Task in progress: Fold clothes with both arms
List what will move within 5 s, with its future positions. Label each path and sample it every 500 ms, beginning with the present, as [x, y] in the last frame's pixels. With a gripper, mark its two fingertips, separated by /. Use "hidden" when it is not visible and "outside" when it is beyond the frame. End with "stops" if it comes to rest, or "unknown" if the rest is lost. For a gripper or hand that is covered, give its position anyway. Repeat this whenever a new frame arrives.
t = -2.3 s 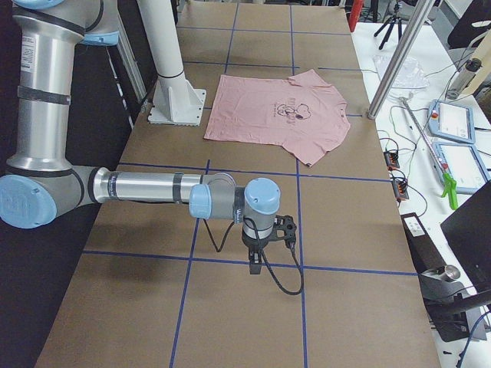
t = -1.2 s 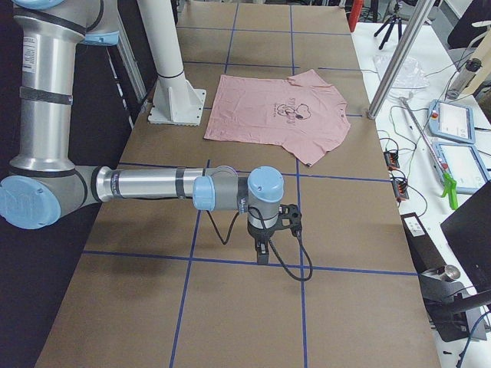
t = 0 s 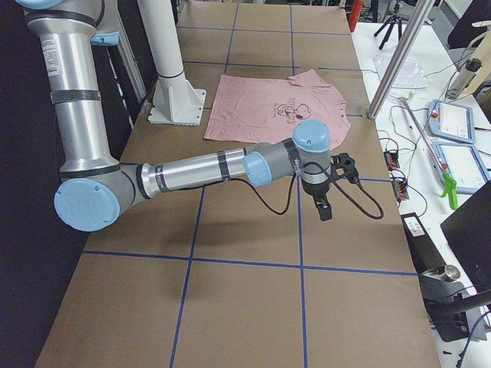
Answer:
robot's left gripper: outside outside stops
robot's right gripper: [314, 195]/[324, 218] [329, 162]/[336, 183] [328, 151]/[333, 169] [320, 145]/[322, 161] [315, 149]/[315, 162] [310, 155]/[310, 167] [308, 156]/[308, 167] [308, 158]/[309, 168] [309, 161]/[309, 167] [310, 159]/[310, 159] [311, 153]/[311, 153]

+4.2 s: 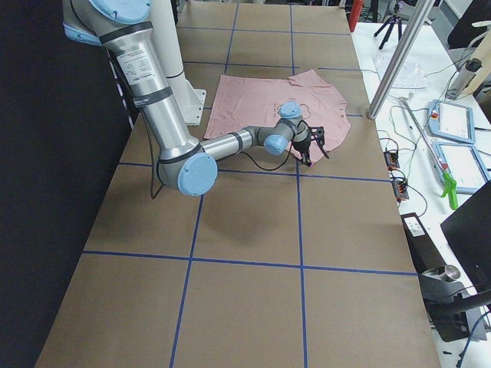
robot's right gripper: [309, 163]/[309, 164] [311, 153]/[311, 153] [311, 155]/[311, 157] [310, 159]/[310, 166] [309, 161]/[310, 167] [309, 162]/[309, 168] [311, 161]/[311, 161] [313, 147]/[313, 147] [314, 127]/[314, 127] [312, 125]/[312, 126] [310, 123]/[310, 126]

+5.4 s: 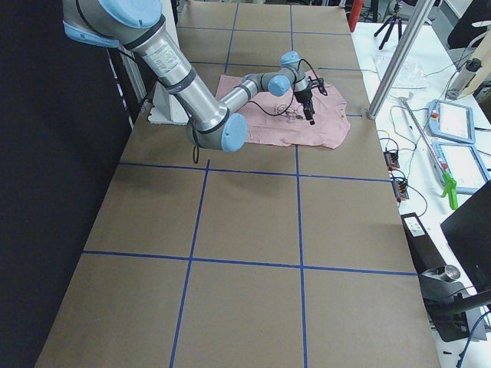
robot's left gripper: outside/[311, 2] [314, 15]/[310, 21] [318, 43]/[318, 48] [317, 64]/[318, 69] [315, 68]/[315, 72] [314, 69]/[314, 73] [314, 70]/[313, 73] stops
robot's right gripper: [314, 114]/[315, 124] [329, 119]/[333, 132] [334, 142]/[342, 158] [333, 144]/[341, 161] stops

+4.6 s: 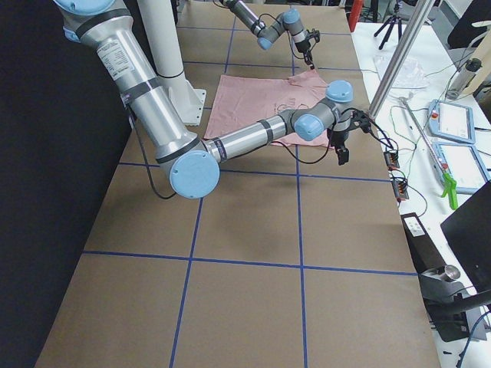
robot's left gripper: [314, 68]/[314, 68] [310, 74]/[310, 74] [312, 86]/[312, 86] [311, 84]/[311, 87] [295, 67]/[293, 74] [268, 66]/[265, 71] [237, 71]/[236, 76] [222, 75]/[223, 80] stops
robot's right gripper: [333, 147]/[341, 164] [334, 146]/[341, 163] [334, 146]/[341, 162] [333, 142]/[341, 159] [307, 123]/[311, 140] [255, 114]/[253, 131] [223, 118]/[217, 131] [211, 118]/[206, 130] stops

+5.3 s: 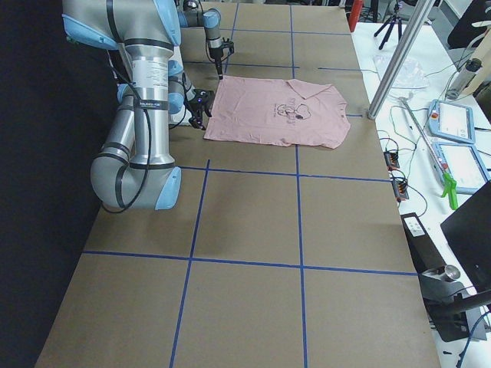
pink t-shirt: [278, 112] [278, 112] [278, 112] [278, 112] [278, 112] [278, 112] [278, 112] [278, 112] [278, 112] [275, 111] [267, 108]
robot's left gripper: [222, 77]/[222, 80] [222, 76]/[223, 80] [222, 77]/[223, 80] [223, 78]/[223, 79] [223, 78]/[223, 79] [223, 79]/[223, 79] [223, 79]/[223, 79] [223, 79]/[223, 79] [223, 79]/[223, 79] [223, 78]/[223, 78] [221, 59]/[221, 60]
robot's right gripper: [211, 118]/[205, 130] [211, 118]/[205, 130] [211, 118]/[205, 130] [211, 118]/[205, 130] [212, 119]/[207, 127] [212, 127]/[208, 133] [212, 133]/[208, 138] [212, 134]/[207, 141] [211, 136]/[208, 139] [210, 134]/[210, 134] [205, 113]/[205, 113]

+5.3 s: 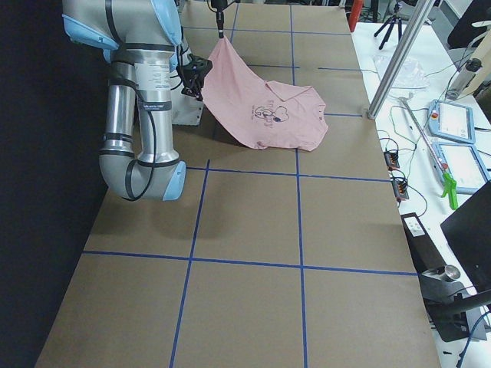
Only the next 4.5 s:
pink t-shirt: [262, 106] [272, 111] [281, 115] [284, 116] stops
robot's left gripper: [222, 40]/[222, 40] [238, 41]/[238, 41] [270, 49]/[270, 49] [289, 58]/[289, 58] [302, 65]/[302, 65] [313, 71]/[313, 76] [311, 65]/[310, 74] [292, 62]/[290, 69] [269, 73]/[268, 78] [263, 79]/[262, 84]
robot's right gripper: [201, 101]/[201, 101] [219, 97]/[219, 97] [264, 108]/[264, 108] [294, 123]/[294, 123] [306, 129]/[306, 129] [318, 144]/[317, 147] [320, 137]/[319, 149] [316, 136]/[318, 150] stops

